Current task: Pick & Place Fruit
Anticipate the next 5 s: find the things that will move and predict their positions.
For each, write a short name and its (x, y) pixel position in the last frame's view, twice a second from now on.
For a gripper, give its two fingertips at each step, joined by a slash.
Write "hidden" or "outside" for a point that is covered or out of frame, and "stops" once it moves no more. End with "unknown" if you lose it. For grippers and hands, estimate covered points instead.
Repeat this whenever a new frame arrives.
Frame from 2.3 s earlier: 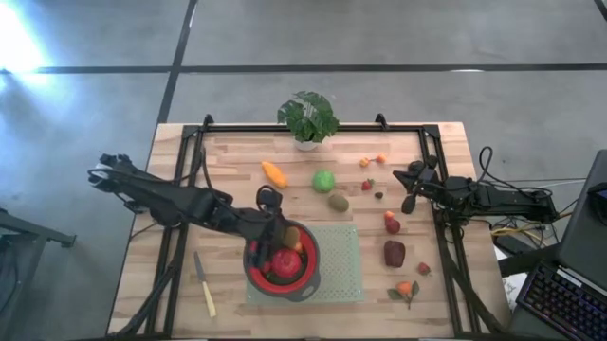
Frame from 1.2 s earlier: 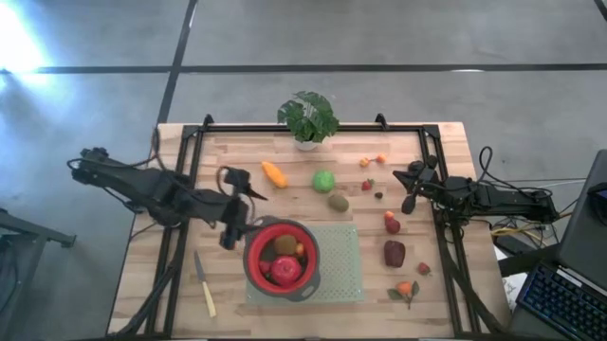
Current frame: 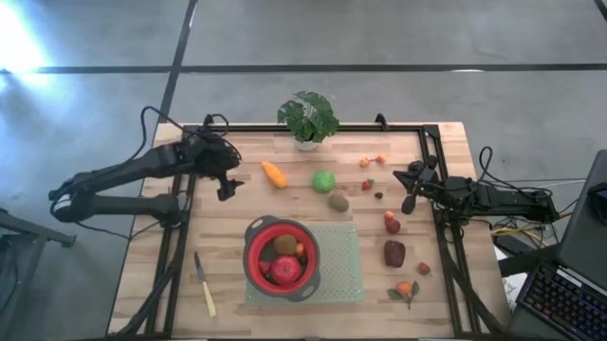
robot's left gripper: (238, 163)/(243, 183) (233, 167)/(238, 186) (237, 169)/(240, 188) (247, 167)/(246, 186) (259, 162)/(254, 181) (265, 157)/(258, 175) (270, 156)/(261, 173) (276, 167)/(264, 181) (276, 170)/(267, 179) (276, 169)/(269, 177) (269, 157)/(266, 168)

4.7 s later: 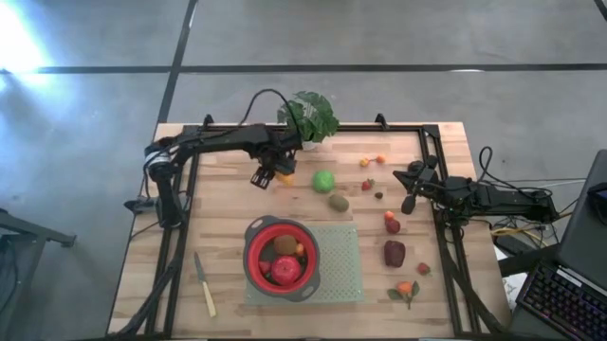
yellow-orange mango: (282, 171) (284, 189) (286, 207) (290, 226) (300, 247) (306, 253) (309, 253) (306, 257) stops
robot's left gripper: (275, 163)/(270, 173) (269, 158)/(266, 170) (276, 187)/(270, 201) (285, 213)/(277, 227) (300, 234)/(290, 246) (305, 237)/(294, 247) (310, 235)/(298, 246) (307, 238)/(294, 250) (312, 224)/(297, 239) (303, 206)/(291, 227) (280, 135)/(279, 161)

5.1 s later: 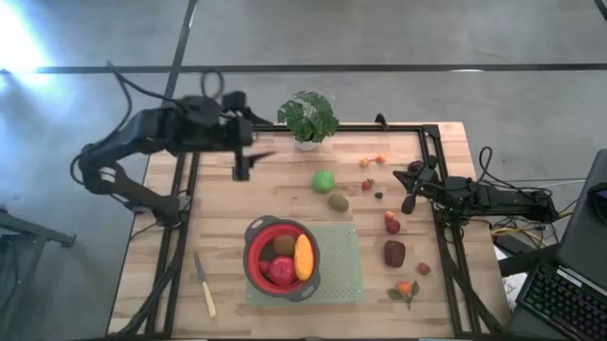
robot's left gripper: (273, 123)/(275, 149) (259, 109)/(267, 132) (254, 134)/(261, 154) (249, 152)/(256, 170) (242, 160)/(249, 177) stops
robot's right gripper: (392, 173)/(392, 173) (392, 173)/(392, 173) (392, 173)/(392, 173) (393, 171)/(393, 171) (395, 166)/(395, 165) (388, 164)/(393, 159) (376, 158)/(383, 151) (370, 158)/(375, 152) (364, 167)/(368, 159) stops

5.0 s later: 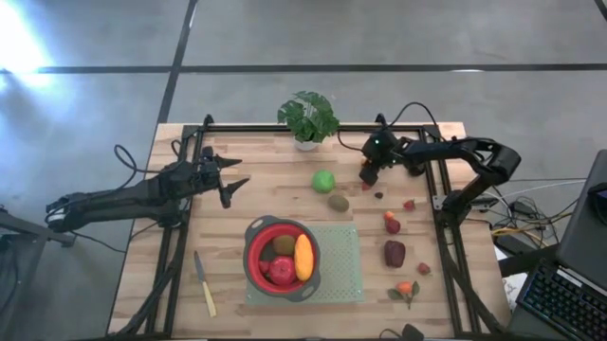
small yellow-orange cherry: (365, 163) (367, 162) (361, 161) (362, 174) (358, 203) (339, 229) (311, 240) (297, 235) (293, 231) stops
robot's right gripper: (362, 164)/(365, 159) (363, 164)/(366, 160) (357, 164)/(360, 158) (358, 181)/(359, 173) (356, 213)/(354, 204) (339, 238)/(335, 228) (309, 248)/(305, 238) (304, 251)/(298, 236) (323, 224)/(321, 211) (357, 177)/(360, 170) (374, 157)/(381, 150)

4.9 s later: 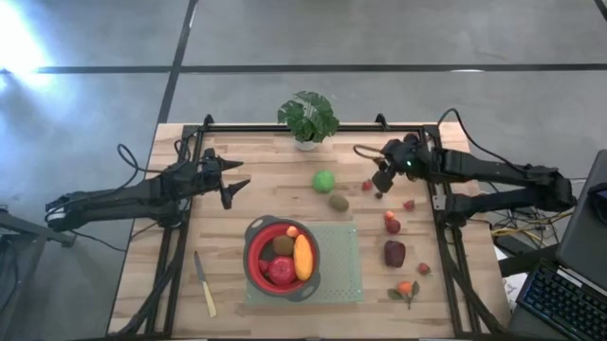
robot's right gripper: (374, 160)/(379, 153) (376, 156)/(385, 150) (378, 157)/(388, 151) (376, 159)/(385, 154) (377, 162)/(385, 153) (378, 167)/(384, 158) (374, 167)/(380, 159) (375, 167)/(379, 161) (378, 168)/(381, 162) (370, 164)/(373, 158) (353, 183)/(355, 175)

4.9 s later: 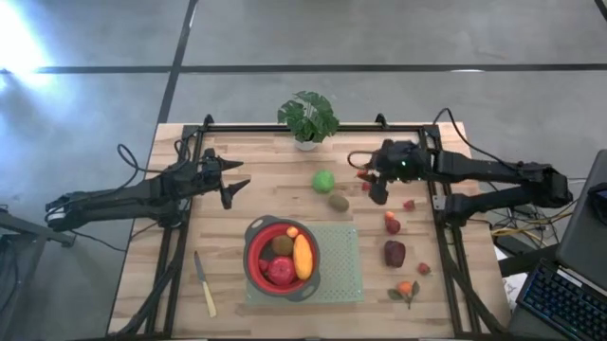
small red-orange cherry: (362, 172) (346, 197) (328, 221) (313, 239) (308, 242) (306, 239) (304, 236) stops
robot's right gripper: (357, 177)/(359, 170) (345, 204)/(344, 195) (326, 229)/(324, 220) (311, 246)/(308, 238) (309, 250)/(304, 237) (315, 250)/(310, 233) (315, 242)/(312, 234) (310, 238)/(310, 237) (327, 220)/(327, 220) (373, 185)/(373, 185) (392, 181)/(392, 181)

